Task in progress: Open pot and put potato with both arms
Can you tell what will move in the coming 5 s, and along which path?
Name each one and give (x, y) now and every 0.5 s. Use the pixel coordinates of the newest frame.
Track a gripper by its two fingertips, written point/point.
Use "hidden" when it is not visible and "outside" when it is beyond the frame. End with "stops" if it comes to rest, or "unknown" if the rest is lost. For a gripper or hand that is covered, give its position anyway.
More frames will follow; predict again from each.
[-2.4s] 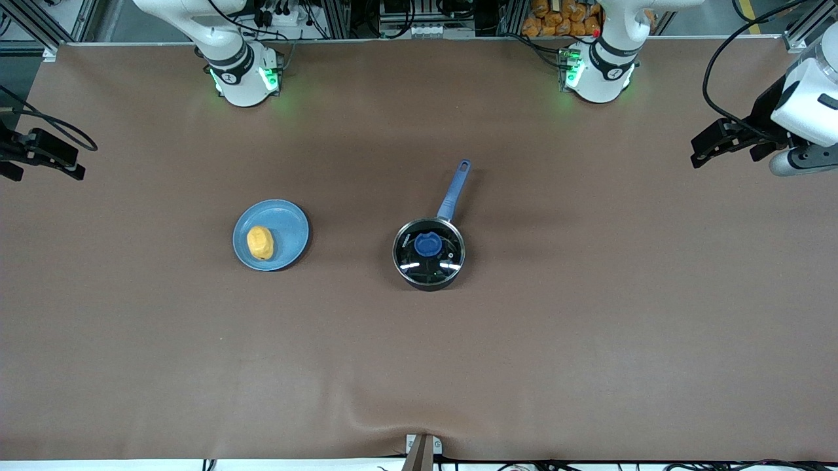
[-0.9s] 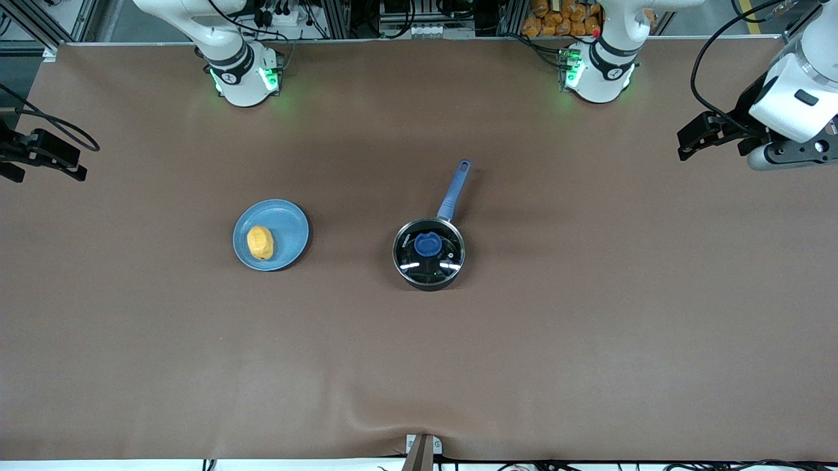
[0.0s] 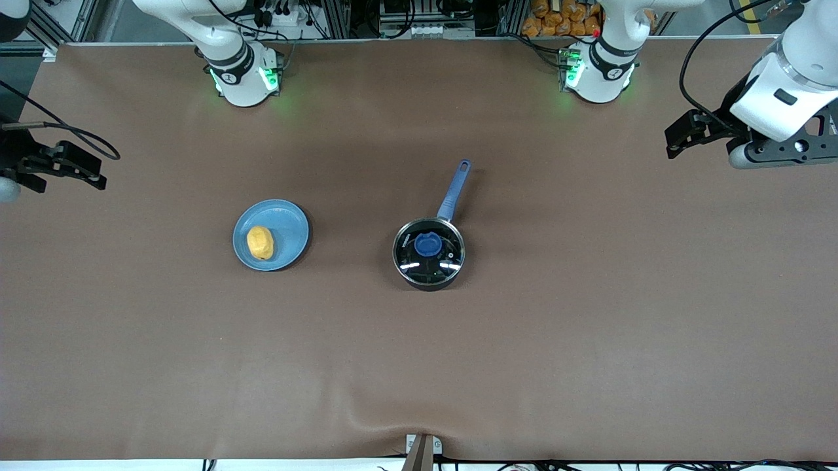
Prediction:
robot's left gripper: (671, 154)/(726, 150) (641, 152)/(696, 152) (571, 165)/(622, 161) (492, 203)/(537, 196) (431, 226)/(472, 218) (414, 242)/(453, 235) (409, 247)/(447, 243) (408, 247)/(445, 244) (410, 249)/(447, 246) stops
robot's right gripper: (47, 187)/(102, 185) (48, 188)/(104, 186) (75, 200)/(128, 195) (140, 225)/(184, 219) (190, 244)/(230, 237) (224, 258)/(260, 250) (233, 258)/(268, 249) (223, 259)/(257, 251) (228, 259)/(262, 250) (219, 253)/(254, 243) (226, 249)/(259, 239)

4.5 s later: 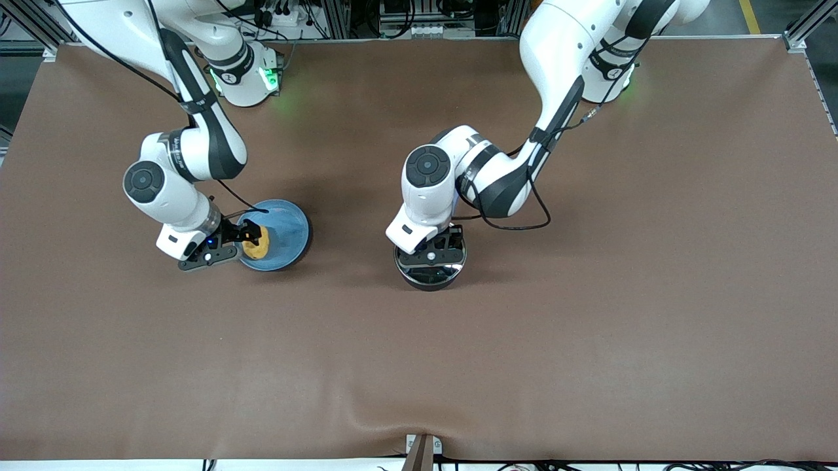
yellow potato: (255, 242) (259, 242) (260, 242) (260, 242) (258, 241) (255, 238) (267, 234) (293, 228) (320, 223) (377, 231) (413, 239)
glass lid with blue knob: (428, 253) (444, 250) (499, 250) (596, 253) (627, 260) (621, 270) stops
robot's left gripper: (415, 250)/(442, 248) (416, 248)/(442, 246) (481, 244)/(512, 238) (592, 247)/(623, 242) (636, 262)/(663, 259) (615, 271)/(639, 269) (612, 276)/(641, 274) (625, 260)/(666, 259) (675, 222)/(727, 218) (714, 184)/(770, 177) (719, 162)/(775, 154)
robot's right gripper: (219, 253)/(254, 243) (226, 248)/(259, 239) (232, 249)/(265, 240) (235, 249)/(267, 241) (244, 249)/(264, 243) (245, 247)/(265, 241) (281, 226)/(303, 221) (301, 220)/(325, 218) (309, 223)/(334, 221) (374, 227)/(399, 226) (402, 241)/(425, 240)

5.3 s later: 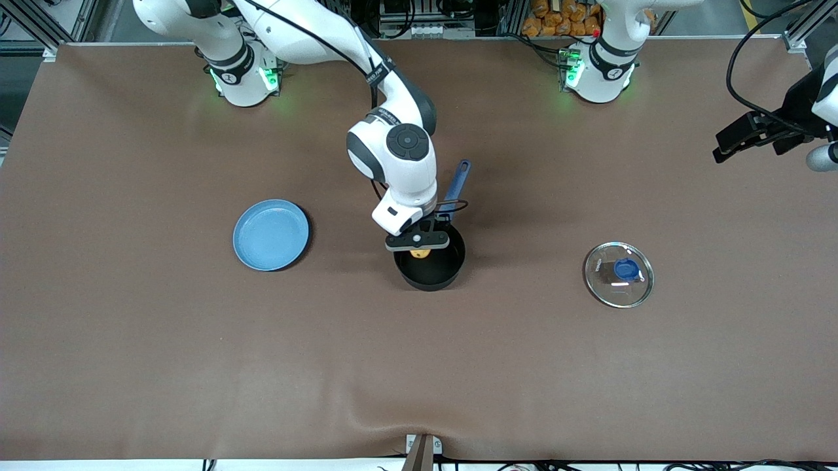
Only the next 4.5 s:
yellow potato: (420, 243) (429, 244) (433, 246) stops
robot's right gripper: (407, 245)/(430, 243) (417, 247)/(439, 245) (424, 250)/(445, 248) (423, 251)/(446, 249) (418, 252)/(453, 250) (398, 242)/(439, 242) (310, 196)/(360, 199) (132, 150)/(188, 151) (47, 154)/(102, 153) (54, 164)/(107, 162)

